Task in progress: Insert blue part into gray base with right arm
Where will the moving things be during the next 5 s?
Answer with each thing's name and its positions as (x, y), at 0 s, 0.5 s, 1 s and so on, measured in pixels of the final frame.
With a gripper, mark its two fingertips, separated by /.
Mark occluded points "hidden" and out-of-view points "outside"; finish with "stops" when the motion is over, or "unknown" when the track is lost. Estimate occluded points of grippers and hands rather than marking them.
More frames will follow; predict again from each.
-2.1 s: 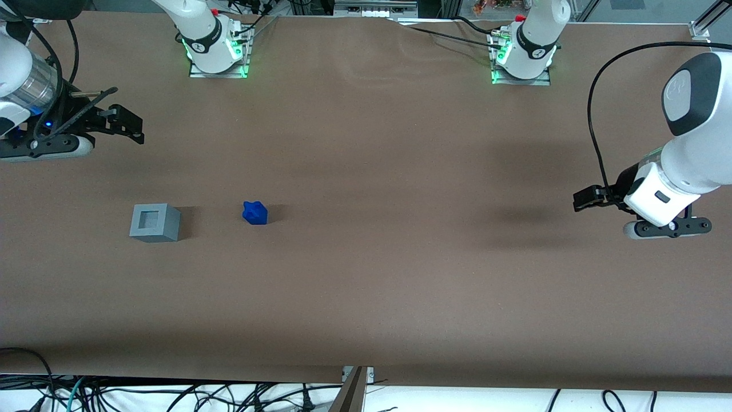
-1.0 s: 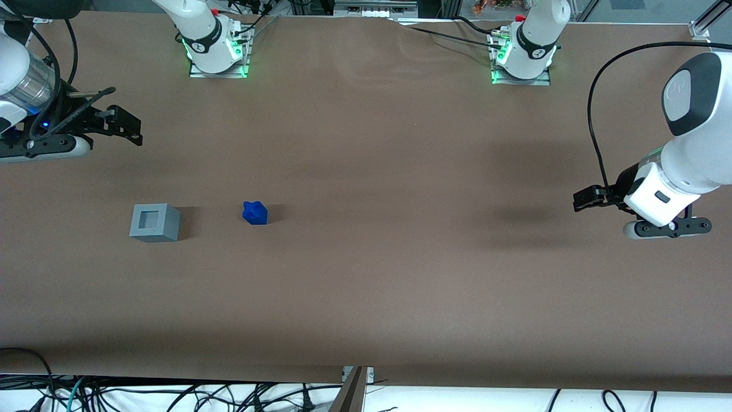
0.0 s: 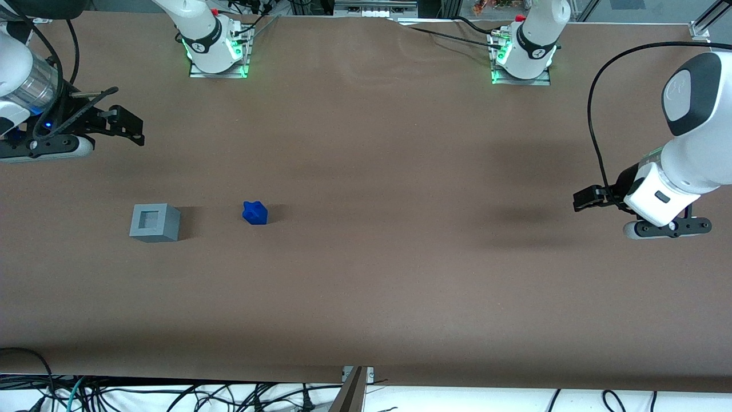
gripper: (96, 146)/(141, 142) (98, 147)/(143, 142) (102, 148)/(147, 143) (116, 154)/(160, 149) (149, 162)/(189, 160) (195, 175)/(231, 173) (232, 185)/(264, 184) (236, 199)/(266, 199) (231, 204)/(261, 206) (240, 212)/(270, 214) (243, 215)/(268, 217)

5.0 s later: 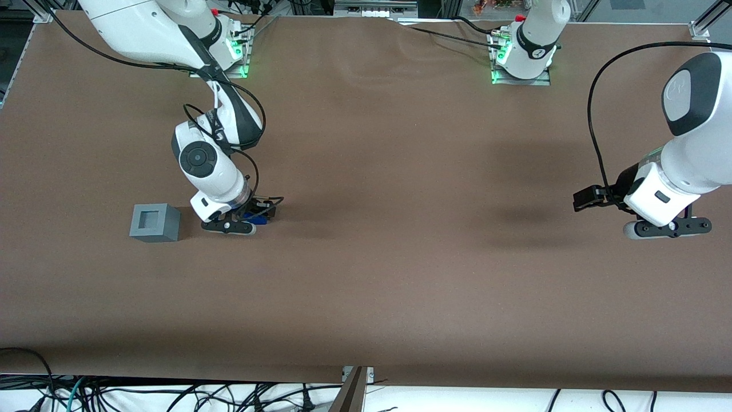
blue part: (255, 213) (255, 213) (200, 208) (176, 209) (154, 210) (136, 211) (138, 213) stops
gripper: (244, 215)/(268, 217) (245, 214)/(262, 215) (190, 211)/(210, 210) (128, 208)/(148, 205) (126, 210)/(145, 207) (124, 214)/(142, 212) (126, 215)/(144, 213) (127, 217)/(145, 216) (127, 219)/(145, 218) (128, 220)/(147, 219) (133, 221)/(150, 220)

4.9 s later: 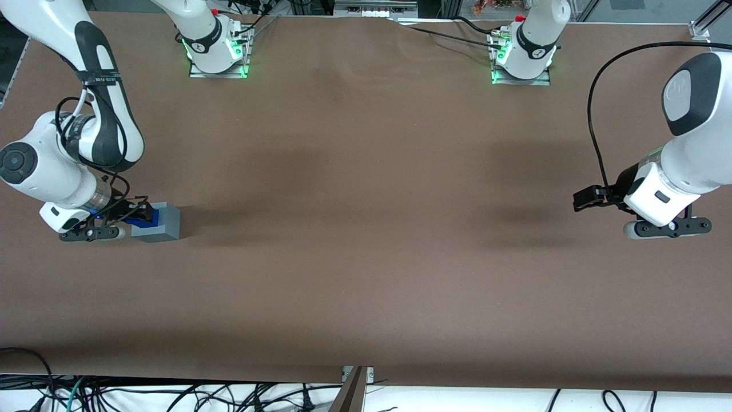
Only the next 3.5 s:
gripper: (133, 221)/(150, 220) (128, 221)/(158, 219) (118, 220)/(152, 216) (106, 188)/(144, 182) (95, 145)/(137, 138) (101, 147)/(143, 139) (100, 152)/(143, 144) (104, 154)/(149, 146)

